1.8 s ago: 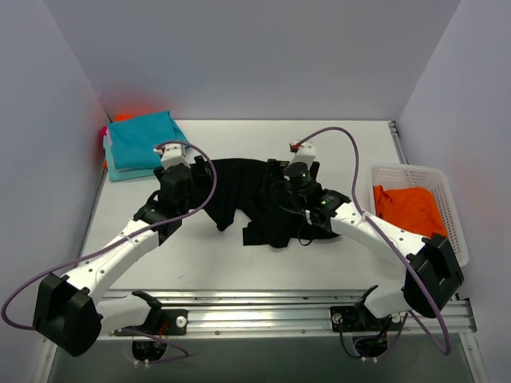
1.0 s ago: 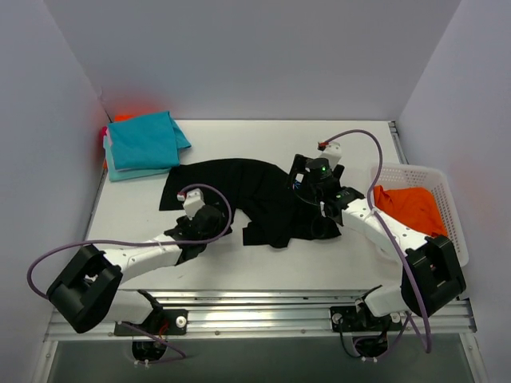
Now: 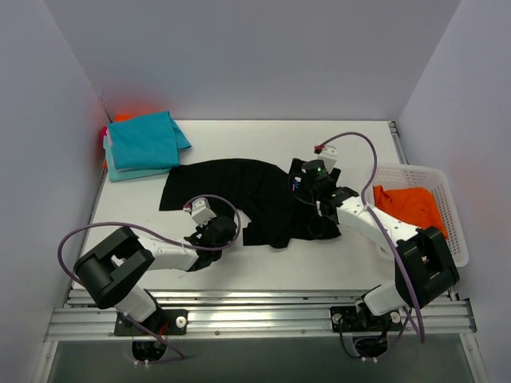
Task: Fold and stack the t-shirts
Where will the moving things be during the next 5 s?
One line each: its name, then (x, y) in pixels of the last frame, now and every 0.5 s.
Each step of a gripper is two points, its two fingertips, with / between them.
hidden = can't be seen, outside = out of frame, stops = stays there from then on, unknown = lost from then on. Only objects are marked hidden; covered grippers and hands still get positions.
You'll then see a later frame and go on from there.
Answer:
black t-shirt: (252, 197) (252, 197) (252, 197) (252, 197) (255, 199) (254, 193) (247, 183) (241, 195) (241, 222) (238, 230) (238, 230)
left gripper: (212, 227)/(234, 225) (214, 223)/(224, 223) (214, 223)/(221, 223) (213, 222)/(218, 222) (201, 210)/(206, 210) (175, 170)/(179, 170) (119, 126)/(125, 127) (75, 103)/(82, 106) (150, 125)/(155, 126) (160, 132)/(192, 138) (143, 134)/(184, 132)
right gripper: (295, 161)/(337, 172) (289, 188)/(321, 198) (290, 194)/(305, 199) (291, 192)/(295, 194) (301, 167)/(306, 169) (318, 137)/(322, 139) (354, 123)/(359, 123) (390, 72)/(395, 70) (318, 112)/(333, 110) (286, 117)/(323, 117) (284, 122)/(326, 125)

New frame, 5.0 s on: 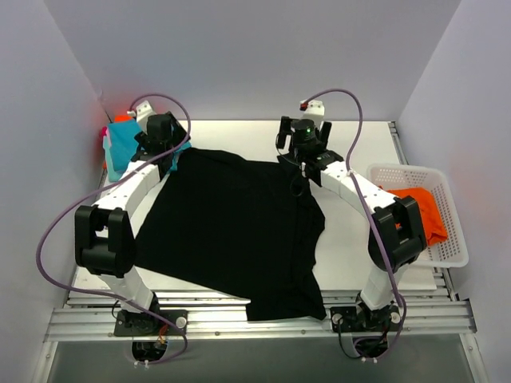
black t-shirt: (238, 230) (238, 230) (238, 230) (238, 229) (242, 226) (248, 222) (263, 217) stops
left gripper: (142, 134)/(184, 132) (163, 155)/(197, 149) (166, 160)/(200, 155) (169, 163)/(201, 160) (178, 163)/(195, 160) (183, 162)/(191, 160) (182, 160)/(190, 159) (177, 156)/(202, 156) (179, 158)/(209, 163) stops
right gripper: (283, 122)/(327, 126) (281, 143)/(320, 144) (280, 152)/(313, 149) (283, 159)/(309, 154) (305, 150)/(319, 148) (320, 143)/(335, 142) (318, 136)/(366, 135) (315, 129)/(357, 128) (310, 141)/(337, 144) (318, 142)/(338, 144) (327, 142)/(338, 144)

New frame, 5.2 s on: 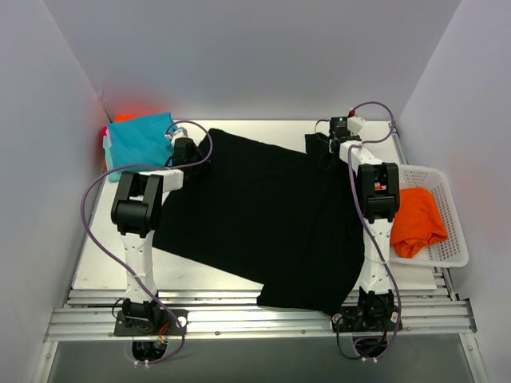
left gripper: (176, 158)/(207, 161) (177, 158)/(207, 161) (177, 158)/(207, 161) (177, 158)/(208, 161) (177, 158)/(208, 161) (177, 158)/(208, 161) (177, 158)/(208, 161) (177, 157)/(207, 160) (177, 155)/(207, 158) (183, 147)/(207, 149) (194, 150)/(206, 153)
right gripper: (330, 143)/(339, 144) (329, 141)/(337, 141) (329, 138)/(336, 139) (328, 136)/(335, 137) (328, 138)/(335, 139) (328, 139)/(335, 140) (334, 127)/(354, 132) (336, 123)/(372, 133) (332, 138)/(361, 146) (331, 145)/(351, 150) (332, 140)/(338, 141)

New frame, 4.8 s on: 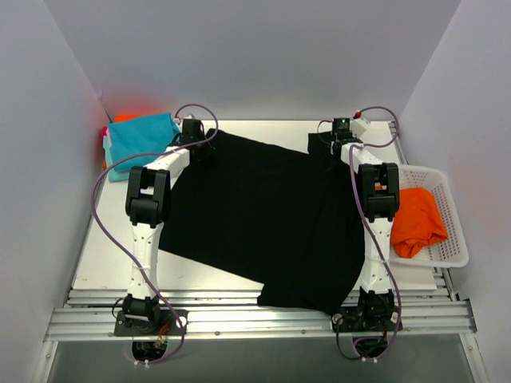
black t-shirt: (265, 216) (262, 217) (257, 219) stops
left gripper: (196, 148)/(212, 152) (192, 153)/(197, 155) (181, 166)/(185, 167) (172, 134)/(189, 145) (169, 120)/(193, 137) (172, 131)/(194, 149) (167, 133)/(189, 150) (170, 127)/(191, 146) (156, 117)/(181, 124) (165, 143)/(189, 153) (187, 165)/(198, 170)
right gripper: (335, 145)/(341, 147) (329, 131)/(334, 133) (318, 120)/(323, 122) (328, 112)/(343, 103) (332, 120)/(349, 111) (327, 139)/(338, 143) (327, 131)/(334, 133) (327, 123)/(356, 130) (313, 105)/(339, 116) (313, 145)/(334, 152) (313, 163)/(323, 166)

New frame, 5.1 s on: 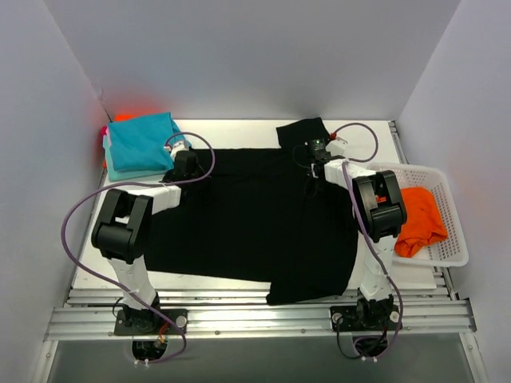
black t-shirt: (256, 215) (263, 207) (267, 203) (267, 203) (267, 203) (267, 203) (267, 203) (267, 203) (267, 205) (265, 202) (262, 199)
left gripper: (193, 168)/(200, 172) (194, 165)/(201, 168) (184, 145)/(200, 154) (180, 161)/(203, 177) (186, 207)/(206, 228) (192, 212)/(208, 237) (192, 211)/(208, 236) (189, 209)/(206, 234) (188, 208)/(204, 232) stops
right gripper: (311, 163)/(318, 164) (317, 156)/(323, 157) (320, 149)/(346, 160) (297, 208)/(314, 186) (296, 275)/(309, 249) (295, 280)/(306, 255) (295, 277)/(304, 260) (297, 278)/(302, 272) (301, 276)/(306, 274) (300, 244)/(305, 242) (281, 195)/(312, 212)

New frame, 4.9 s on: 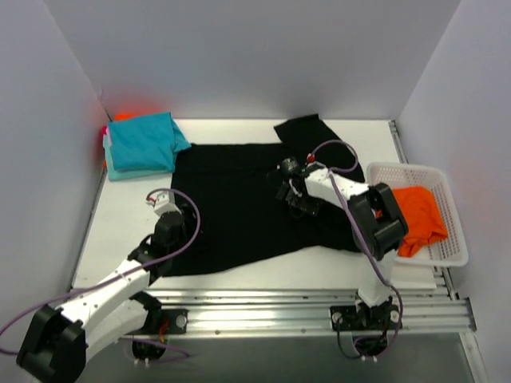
left gripper: (185, 206)/(201, 231) (185, 206)/(201, 231) (185, 206)/(201, 231) (185, 206)/(201, 231) (185, 206)/(201, 231) (185, 206)/(201, 231) (186, 206)/(201, 231) (183, 212)/(200, 237) (179, 224)/(197, 246) (176, 235)/(195, 256) (198, 239)/(204, 262)
right gripper: (280, 195)/(311, 211) (288, 195)/(318, 215) (309, 204)/(335, 226) (324, 219)/(350, 241) (330, 225)/(355, 247) (331, 226)/(354, 245) (338, 236)/(348, 245) (343, 237)/(349, 242) (343, 234)/(348, 238) (343, 230)/(348, 233) (347, 227)/(353, 229)

